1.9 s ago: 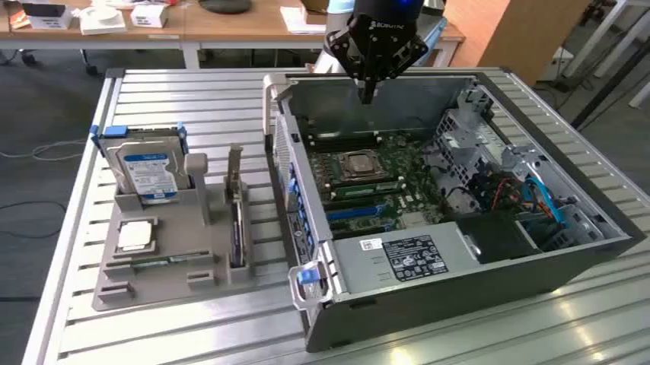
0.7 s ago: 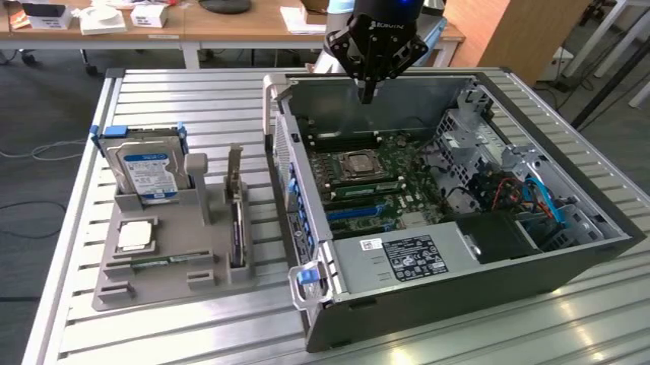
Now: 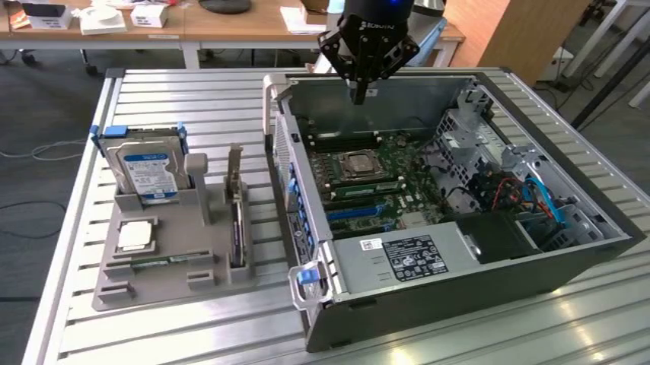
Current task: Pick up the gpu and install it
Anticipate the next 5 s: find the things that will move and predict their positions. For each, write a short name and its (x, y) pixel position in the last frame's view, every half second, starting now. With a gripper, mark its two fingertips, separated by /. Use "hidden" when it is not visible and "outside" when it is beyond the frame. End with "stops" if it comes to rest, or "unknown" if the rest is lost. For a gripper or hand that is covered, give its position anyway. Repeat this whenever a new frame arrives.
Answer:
black two-finger gripper: (355, 104)/(362, 104) (347, 105)/(353, 105) (339, 106)/(345, 106) (331, 107)/(337, 107) (323, 108)/(329, 108) (314, 108)/(320, 108) (303, 109)/(309, 109) (290, 111)/(296, 111) (278, 112)/(284, 112) (268, 113)/(274, 113) (257, 114)/(263, 114)

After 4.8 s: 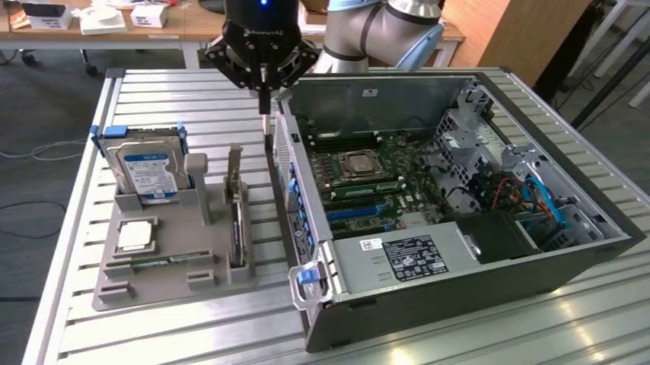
black two-finger gripper: (262, 114)/(268, 114) (250, 115)/(256, 115) (242, 116)/(248, 116) (240, 117)/(246, 117) (239, 117)/(245, 117) (237, 118)/(243, 118) (235, 121)/(241, 121) (234, 125)/(240, 125) (232, 131)/(239, 131) (231, 135)/(238, 135) (231, 138)/(238, 138)

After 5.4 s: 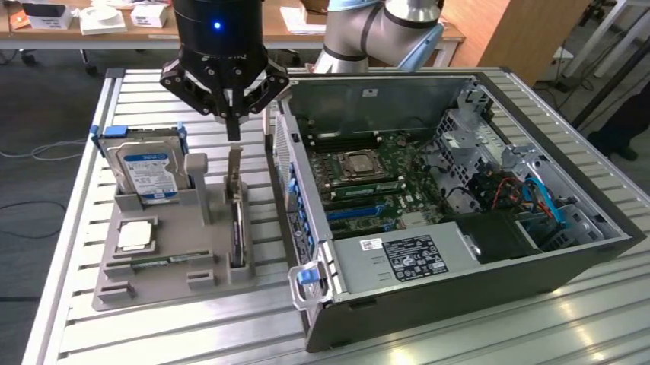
black two-finger gripper: (231, 140)/(238, 140) (231, 140)/(238, 140) (231, 140)/(238, 140) (231, 141)/(238, 141) (228, 141)/(240, 141) (224, 142)/(243, 141) (221, 142)/(246, 141) (219, 143)/(249, 142) (219, 148)/(250, 146) (220, 153)/(250, 152) (220, 159)/(250, 157)

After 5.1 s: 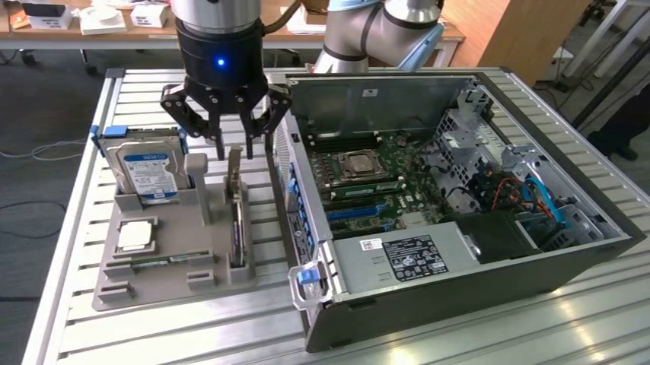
black two-finger gripper: (220, 160)/(250, 158) (221, 164)/(250, 163) (222, 168)/(251, 168) (222, 174)/(251, 173) (222, 176)/(251, 175) (222, 179)/(250, 178) (221, 186)/(249, 185) (221, 191)/(249, 190) (221, 194)/(249, 192) (222, 198)/(249, 196) (222, 203)/(250, 200)

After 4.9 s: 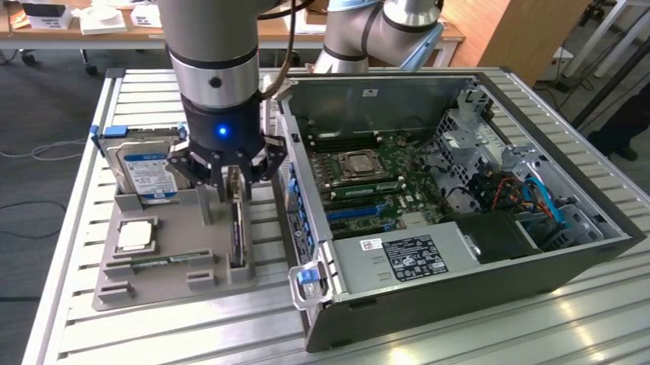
black two-finger gripper: (222, 202)/(250, 200) (222, 206)/(250, 204) (222, 210)/(250, 208) (223, 213)/(250, 211) (223, 216)/(250, 214) (223, 219)/(250, 217) (224, 223)/(251, 221) (224, 226)/(251, 224) stops

